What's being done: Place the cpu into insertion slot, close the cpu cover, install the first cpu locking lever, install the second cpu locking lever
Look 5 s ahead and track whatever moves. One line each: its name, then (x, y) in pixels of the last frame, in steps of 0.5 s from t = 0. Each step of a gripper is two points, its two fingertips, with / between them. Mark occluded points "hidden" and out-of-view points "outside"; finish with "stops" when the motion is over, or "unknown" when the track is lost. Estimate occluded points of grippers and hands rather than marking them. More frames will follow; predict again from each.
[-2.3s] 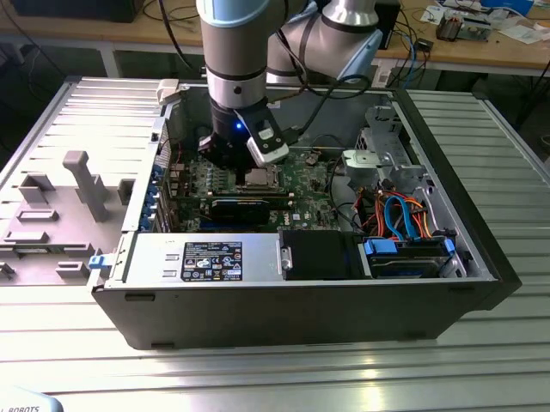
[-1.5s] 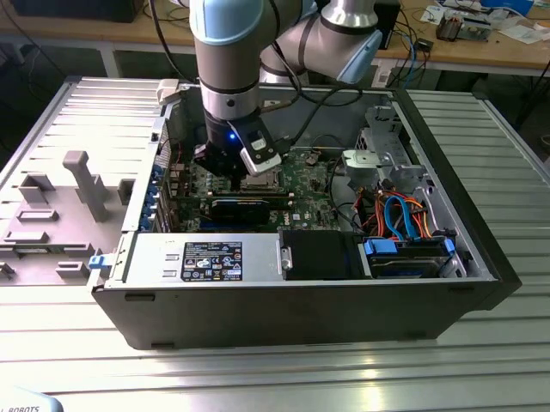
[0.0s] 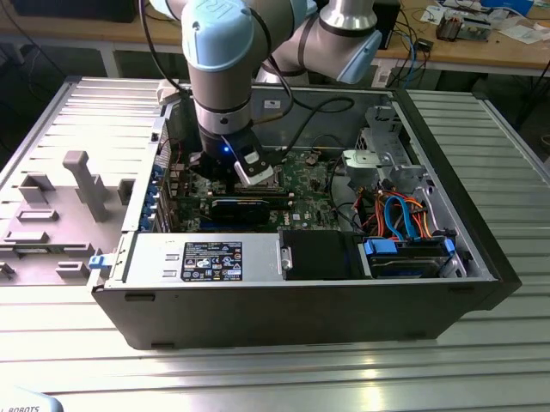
metal cpu locking lever: (236, 185) (237, 185) (237, 185) (237, 185) (237, 185) (238, 185) (242, 185) (245, 185) (247, 186) stops
gripper: (232, 190)/(231, 190) (231, 190)/(231, 190) (232, 190)/(231, 190) (235, 189)/(235, 189) (236, 189)/(235, 189) (237, 189)/(236, 189) (242, 189)/(241, 189) (244, 189)/(244, 189) (247, 190)/(246, 190) (249, 190)/(249, 190) (252, 190)/(251, 190)

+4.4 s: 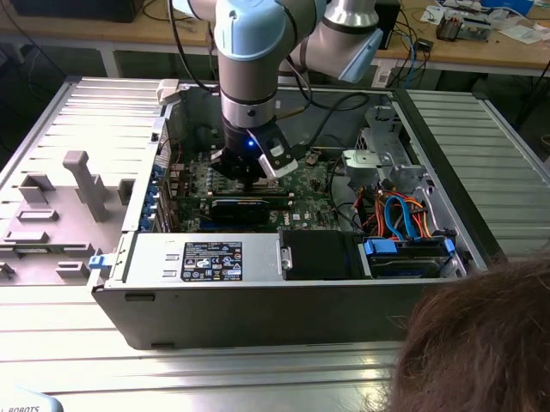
gripper: (249, 190)/(249, 190) (251, 190)/(251, 190) (253, 190)/(253, 190) (255, 190)/(254, 190) (257, 191)/(257, 191) (259, 191)/(258, 191) (262, 191)/(261, 191) (267, 191)/(267, 191) (268, 188)/(268, 188) (268, 179)/(267, 179) (264, 172)/(264, 172)

